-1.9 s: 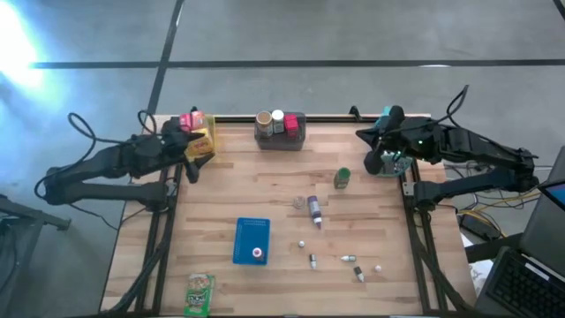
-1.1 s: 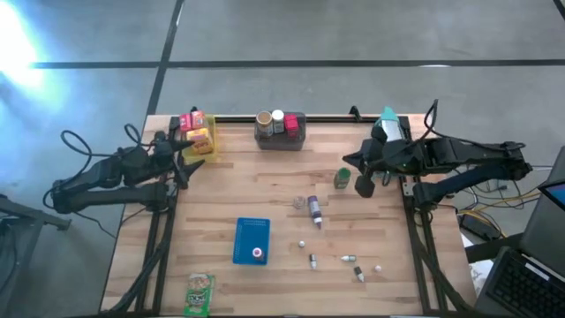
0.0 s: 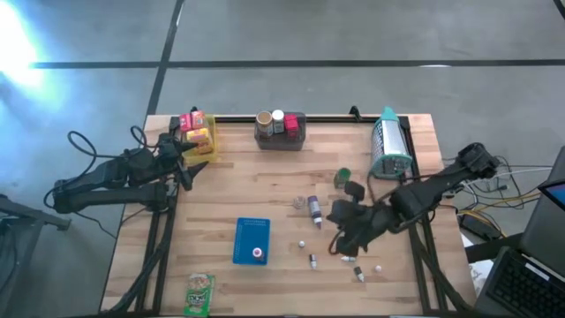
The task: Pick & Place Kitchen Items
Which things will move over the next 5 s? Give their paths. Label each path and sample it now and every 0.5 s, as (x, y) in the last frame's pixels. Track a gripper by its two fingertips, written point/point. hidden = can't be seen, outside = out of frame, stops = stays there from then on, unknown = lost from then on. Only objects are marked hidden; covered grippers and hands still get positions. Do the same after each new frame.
robot's left gripper: (203, 146)/(213, 164) (203, 146)/(213, 164) (203, 146)/(213, 164) (203, 146)/(213, 163) (203, 145)/(213, 162) (203, 145)/(213, 162) (204, 146)/(214, 163) (204, 146)/(214, 163) (205, 147)/(214, 164) (208, 153)/(216, 170) (223, 173)/(224, 191)
robot's right gripper: (328, 219)/(328, 219) (325, 237)/(325, 236) (325, 259)/(330, 251) (311, 263)/(319, 254) (301, 256)/(312, 244) (299, 252)/(309, 243) (297, 250)/(307, 240) (298, 248)/(305, 241) (300, 246)/(303, 243) (300, 251)/(301, 248) (300, 256)/(301, 253)

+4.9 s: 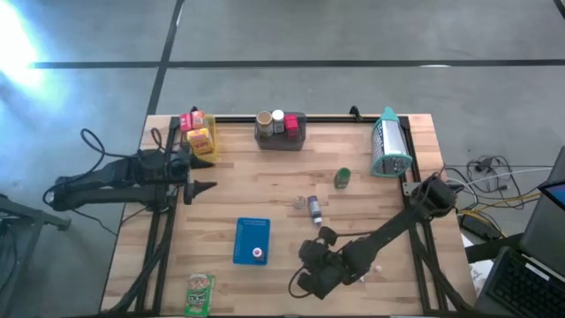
robot's left gripper: (218, 168)/(221, 186) (241, 180)/(238, 198) (263, 194)/(260, 212) (286, 200)/(283, 218) (299, 205)/(293, 226) (306, 205)/(300, 227) (309, 209)/(304, 227) (309, 210)/(305, 226) (309, 213)/(306, 224) (308, 216)/(307, 222) (302, 214)/(301, 220)
robot's right gripper: (300, 255)/(301, 252) (304, 255)/(304, 252) (305, 244)/(306, 241) (310, 223)/(311, 220) (308, 224)/(308, 220) (307, 223)/(308, 220) (307, 222)/(308, 218) (307, 222)/(308, 218) (307, 221)/(308, 218) (307, 222)/(308, 218) (309, 225)/(313, 212)

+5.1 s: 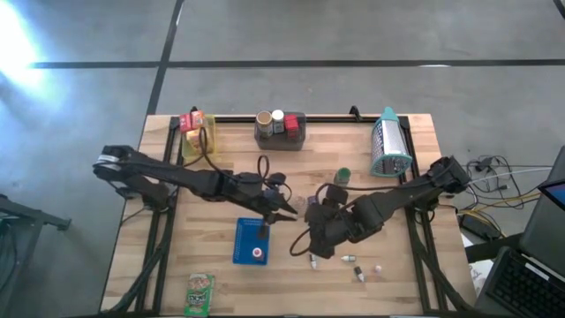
small white-capped bottle: (296, 216) (267, 208) (252, 211) (254, 218) (255, 225) (256, 231) (261, 229) stops
robot's left gripper: (297, 214)/(296, 219) (270, 205)/(268, 211) (255, 209)/(254, 214) (255, 222)/(253, 227) (255, 224)/(253, 229) (261, 231)/(259, 235) (266, 228)/(264, 233) (267, 226)/(266, 231) stops
robot's right gripper: (312, 225)/(316, 212) (318, 225)/(324, 211) (324, 220)/(330, 209) (327, 213)/(332, 205) (328, 207)/(331, 201) stops

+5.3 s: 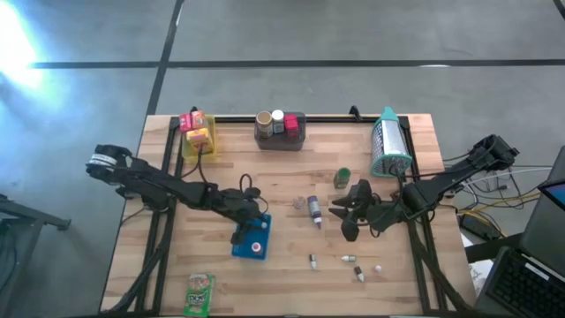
robot's left gripper: (268, 222)/(266, 230) (265, 217)/(262, 226) (258, 209)/(254, 218) (255, 204)/(252, 214) (254, 201)/(251, 211) (248, 197)/(244, 208) stops
robot's right gripper: (329, 209)/(332, 203) (328, 210)/(329, 206) (334, 228)/(336, 224) (367, 260)/(371, 256) (384, 275)/(389, 272) (387, 290)/(395, 285) (376, 295)/(385, 289) (369, 296)/(377, 291) (367, 290)/(374, 284) (380, 280)/(387, 275) (374, 278)/(381, 270)

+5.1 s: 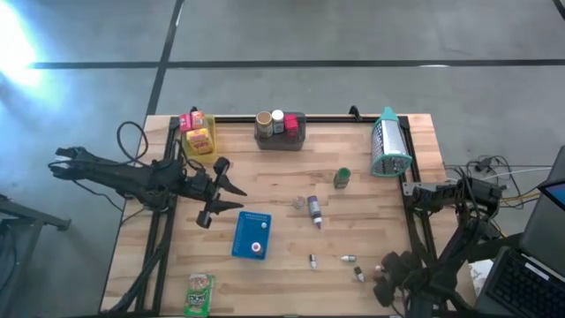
small pale pink bottle: (378, 269) (378, 268) (378, 267) (363, 248) (336, 217) (309, 187) hidden hidden hidden (275, 181) (275, 181)
robot's right gripper: (373, 277)/(380, 269) (373, 271)/(379, 265) (373, 269)/(375, 266) (365, 262)/(368, 259) (327, 219)/(329, 216) (303, 188)/(304, 184) (278, 175)/(279, 172) (272, 183)/(273, 180) (272, 185)/(273, 180) (274, 186)/(276, 179) (284, 190)/(285, 181)

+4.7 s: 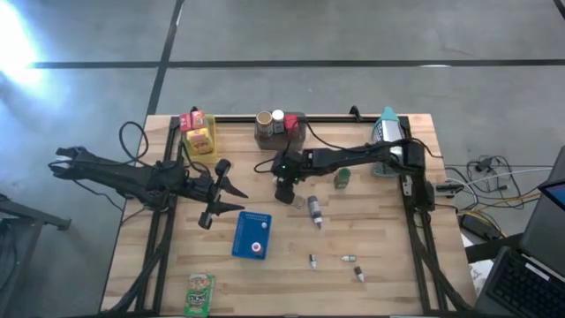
robot's left gripper: (248, 197)/(245, 207) (248, 198)/(245, 208) (252, 186)/(251, 196) (254, 174)/(253, 186) (250, 173)/(250, 186) stops
robot's right gripper: (275, 186)/(278, 177) (295, 195)/(297, 187) (323, 191)/(326, 184) (334, 196)/(338, 189) (340, 191)/(346, 186) (340, 181)/(353, 177) (334, 178)/(349, 174) (335, 174)/(349, 171) (336, 174)/(347, 171) (337, 174)/(347, 171) (331, 168)/(340, 165)

